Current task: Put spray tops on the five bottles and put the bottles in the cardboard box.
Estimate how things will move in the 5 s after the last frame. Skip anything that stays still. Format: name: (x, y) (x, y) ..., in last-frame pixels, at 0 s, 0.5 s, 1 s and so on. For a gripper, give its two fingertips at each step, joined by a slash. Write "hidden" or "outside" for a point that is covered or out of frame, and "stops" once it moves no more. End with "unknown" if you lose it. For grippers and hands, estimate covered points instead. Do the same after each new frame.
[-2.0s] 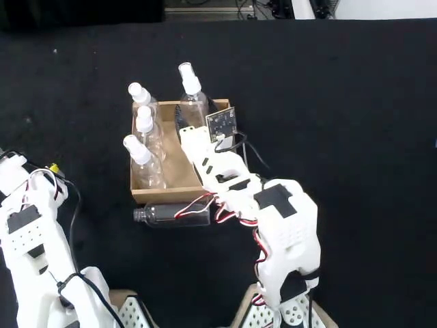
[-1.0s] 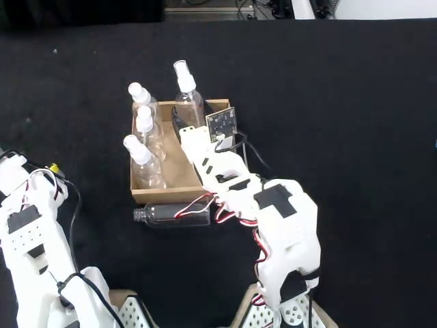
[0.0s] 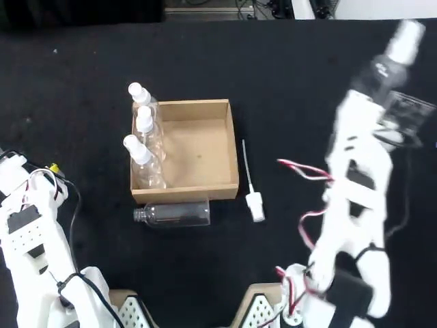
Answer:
clear bottle with white spray top: (385, 69) (415, 125) (412, 132) (408, 139) (404, 146) stops
right gripper: (359, 74)/(392, 83) (396, 115)/(421, 135) (390, 125)/(413, 144) (384, 135)/(406, 153) (378, 144)/(399, 162) (406, 119)/(420, 144) (424, 103)/(435, 133) (405, 123)/(429, 146) (393, 132)/(421, 153) (395, 130)/(421, 151) (399, 127)/(423, 148)

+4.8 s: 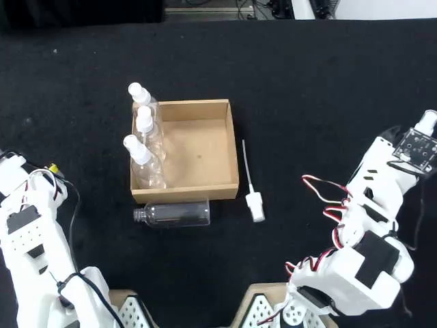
clear bottle with white spray top: (404, 146) (404, 146) (404, 146) (408, 148) (404, 144) (362, 116) (262, 98) (224, 103) (207, 108) (205, 112) (204, 112)
right gripper: (399, 126)/(423, 148) (399, 129)/(421, 148) (397, 130)/(420, 147) (399, 132)/(423, 148) (393, 130)/(418, 145) (344, 109)/(375, 118) (242, 97)/(283, 92) (205, 102)/(240, 95) (189, 107)/(221, 99) (188, 110)/(218, 103) (187, 111)/(218, 103)

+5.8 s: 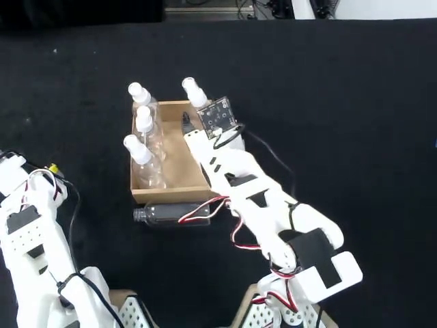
left gripper: (45, 186)/(55, 179) (45, 186)/(55, 179) (45, 186)/(55, 179) (45, 186)/(55, 179) (23, 193)/(31, 186) outside outside outside outside outside outside
right gripper: (184, 112)/(217, 103) (189, 106)/(224, 97) (194, 100)/(232, 91) (199, 94)/(239, 85) (196, 163)/(202, 193) (184, 203)/(179, 227) (165, 224)/(163, 212) (153, 233)/(154, 201) (151, 229)/(153, 198) (150, 230)/(150, 199) (148, 230)/(147, 200)

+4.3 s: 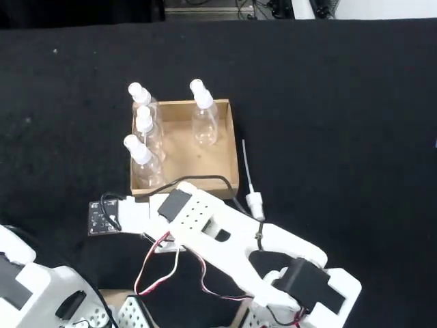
right gripper: (151, 230)/(152, 199) (149, 230)/(149, 200) (147, 230)/(145, 200) (149, 229)/(147, 201) (152, 227)/(149, 203) (155, 227)/(152, 204) (156, 227)/(153, 205) (156, 227)/(154, 206) (186, 200)/(193, 182) (236, 156)/(259, 143) (345, 161)/(373, 164)

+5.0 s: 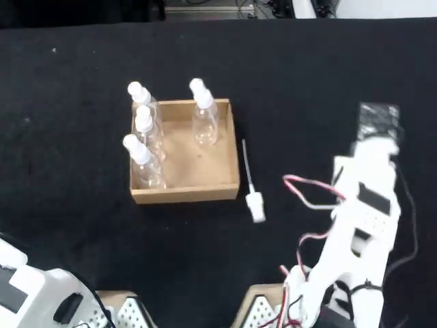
clear uncapped bottle: hidden (376, 167) (383, 165) (396, 161) (409, 156) hidden hidden hidden hidden hidden hidden
left gripper: outside outside outside outside outside outside (147, 118)/(167, 121) (231, 179)/(244, 187) (240, 197)/(255, 206) (249, 204)/(266, 210) (255, 205)/(271, 210)
right gripper: (345, 161)/(373, 164) (367, 144)/(395, 159) (377, 143)/(402, 161) (392, 137)/(416, 157) (408, 131)/(430, 154) outside outside outside outside outside outside

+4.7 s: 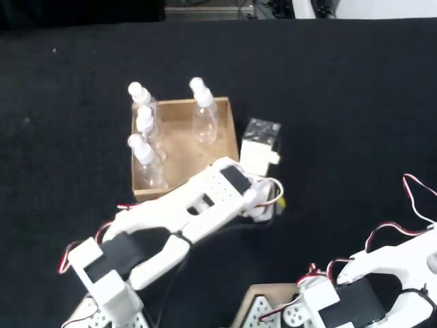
left gripper: (251, 203)/(269, 206) (257, 206)/(272, 212) (263, 209)/(276, 219) (265, 208)/(278, 215) (264, 203)/(279, 206) (264, 200)/(277, 203) (257, 205)/(265, 212) (251, 213)/(257, 221) (247, 218)/(253, 227) (223, 190)/(230, 198) (193, 153)/(204, 161)

